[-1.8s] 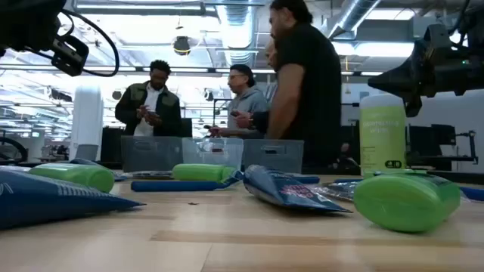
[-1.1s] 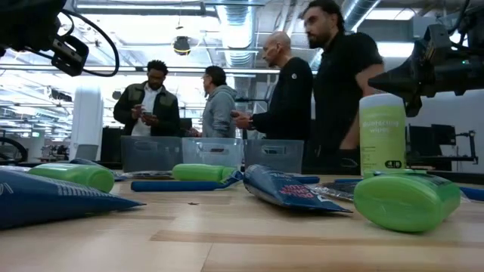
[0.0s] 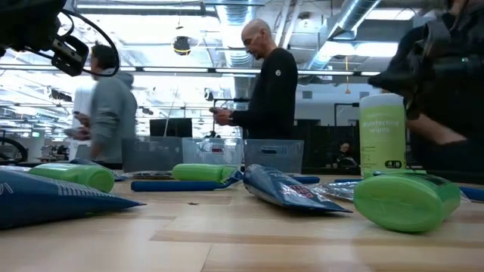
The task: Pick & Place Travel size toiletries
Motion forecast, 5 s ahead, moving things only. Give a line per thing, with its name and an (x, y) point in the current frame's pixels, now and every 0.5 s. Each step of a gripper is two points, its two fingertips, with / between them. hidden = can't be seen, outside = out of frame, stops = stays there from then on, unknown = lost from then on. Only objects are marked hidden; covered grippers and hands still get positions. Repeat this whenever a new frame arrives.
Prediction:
green travel bottle: (396, 177) (396, 177) (396, 177) (396, 177) (396, 177) (396, 177) (396, 177) (395, 177) (391, 177) (351, 126) (304, 125)
robot's right gripper: (367, 79)/(367, 79) outside (375, 67)/(380, 80) (399, 138)/(396, 136) (416, 159)/(413, 157) (421, 174)/(420, 171) (431, 188)/(428, 183) (416, 188)/(415, 185) (414, 187)/(414, 186) (378, 141)/(380, 141) (279, 109)/(284, 110)

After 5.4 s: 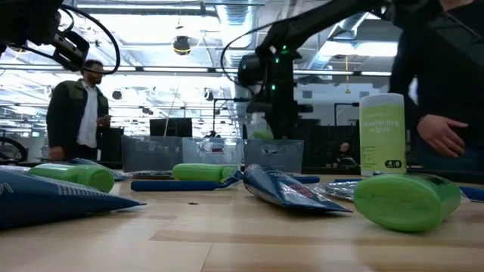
green travel bottle: (267, 136) (268, 164) stops
green travel bottle: (407, 202) (407, 202) (407, 202) (407, 202) (407, 202) (407, 202) (405, 202) (374, 173) (324, 123) (275, 73) (260, 81)
robot's right gripper: (276, 147)/(281, 147) (275, 147)/(285, 146) (299, 30)/(305, 47) outside outside/(411, 30) outside/(422, 110) (475, 207)/(398, 197) (448, 205)/(415, 201) (433, 148)/(406, 149) (290, 57)/(289, 61) (270, 93)/(276, 95)

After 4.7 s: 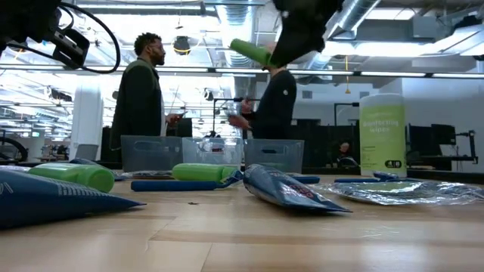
green travel bottle: (256, 54) (263, 99) (269, 139) (273, 155) (275, 165) stops
blue disposable razor: (187, 184) (187, 184) (187, 184) (187, 184) (187, 184) (187, 184) (187, 184) (192, 184) (198, 184) (204, 183) (206, 183)
robot's right gripper: (270, 63)/(273, 66) (271, 115)/(276, 117) (276, 143)/(283, 143) (250, 115)/(266, 122) (220, 63)/(233, 77) (224, 129)/(237, 135) (228, 154)/(239, 157) (219, 153)/(234, 157) (214, 155)/(231, 160) (220, 187)/(237, 187) (234, 188)/(238, 188)

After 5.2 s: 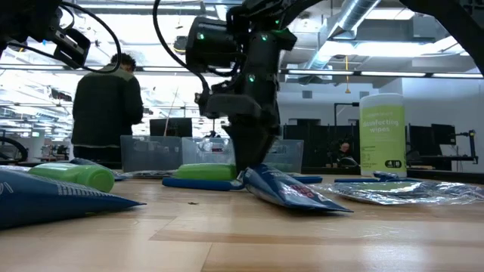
green travel bottle: (211, 173) (210, 128) (224, 123) (243, 128) (262, 133) (271, 161) stops
robot's right gripper: (237, 180)/(241, 180) (231, 139)/(234, 140) (248, 100)/(252, 102) (275, 113)/(279, 114) (276, 134)/(280, 134) (271, 136)/(279, 136) (232, 71)/(244, 83) outside/(151, 18) (84, 113)/(124, 130) (81, 151)/(122, 160) (85, 151)/(123, 157)

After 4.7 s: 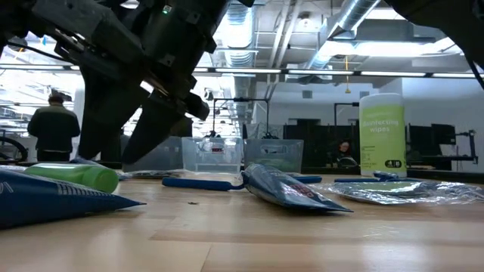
green travel bottle: (73, 178) (73, 178) (66, 176) (66, 176) (94, 116) (187, 100) (256, 108) (267, 136) (272, 157) stops
robot's right gripper: (81, 151)/(121, 159) (85, 151)/(121, 157) (77, 189)/(115, 188) (104, 191)/(116, 190) (127, 134)/(136, 137) (224, 87)/(227, 88) (275, 109)/(279, 109) (277, 129)/(280, 129) (269, 116)/(280, 117) (304, 12)/(313, 26) (404, 71)/(424, 82)

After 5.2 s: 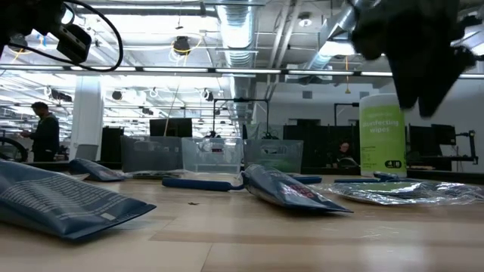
blue disposable razor: (442, 190) (442, 190) (442, 190) (433, 160) hidden hidden hidden hidden hidden hidden hidden
robot's right gripper: (405, 114)/(424, 122) (424, 182)/(433, 180) (440, 209)/(446, 208) (423, 163)/(424, 164) outside outside outside outside outside (411, 60)/(418, 81) (363, 150)/(353, 155)

